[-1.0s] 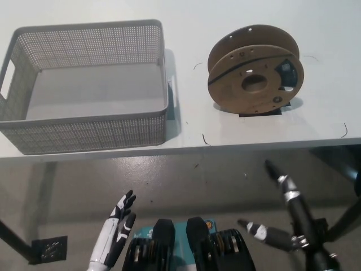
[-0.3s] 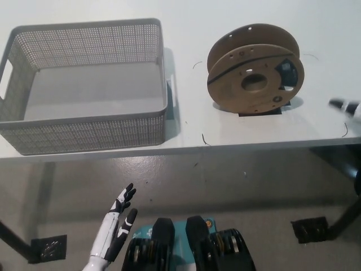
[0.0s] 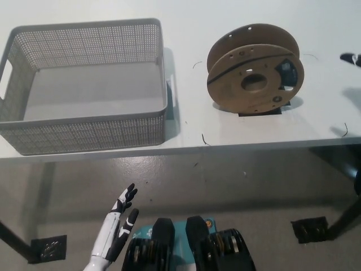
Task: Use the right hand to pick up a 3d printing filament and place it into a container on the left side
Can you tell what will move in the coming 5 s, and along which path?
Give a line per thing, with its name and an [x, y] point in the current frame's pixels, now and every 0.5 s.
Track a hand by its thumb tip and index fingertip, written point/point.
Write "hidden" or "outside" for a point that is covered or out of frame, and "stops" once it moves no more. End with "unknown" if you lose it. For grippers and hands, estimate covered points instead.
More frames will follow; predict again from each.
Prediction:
brown cardboard filament spool: [256, 69] [256, 69] [256, 69] [256, 69] [256, 69] [256, 69] [256, 69] [251, 66] [237, 73] [236, 77] [248, 53]
left robot hand: [136, 209]/[133, 184] [139, 216]/[136, 190] [139, 217]/[136, 191] [139, 219]/[136, 193] [140, 220]/[136, 194] [140, 220]/[137, 194] [141, 221]/[138, 194] [141, 219]/[138, 193] [140, 217]/[138, 190] stops
right robot hand: [341, 57]/[360, 3] [328, 53]/[359, 0] [302, 22]/[322, 0] [283, 11]/[291, 0] [269, 35]/[261, 0] [260, 45]/[251, 0] [266, 62]/[256, 16] [250, 68]/[245, 26] [232, 60]/[234, 55] [246, 56]/[248, 72] [274, 40]/[256, 57]

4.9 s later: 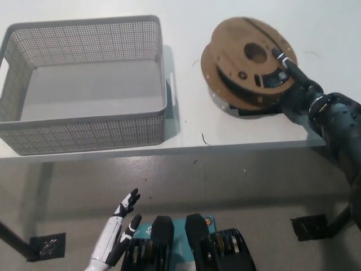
brown cardboard filament spool: [249, 64] [243, 9] [168, 3] [108, 14] [104, 35] [106, 74] [100, 94] stops
left robot hand: [139, 215]/[137, 189] [140, 216]/[138, 190] [142, 217]/[138, 190] [143, 216]/[139, 189] [144, 215]/[141, 187] [147, 212]/[144, 183] [149, 210]/[147, 181] [149, 211]/[147, 183] [149, 212]/[147, 185] [149, 214]/[147, 189] [148, 213]/[146, 189]
right robot hand: [274, 50]/[257, 68] [278, 0]/[256, 14] [188, 0]/[174, 4] [124, 0]/[117, 8] [100, 0]/[117, 11] [78, 3]/[103, 3] outside outside [223, 32]/[243, 0] [220, 119]/[231, 47] [231, 199]/[254, 118]

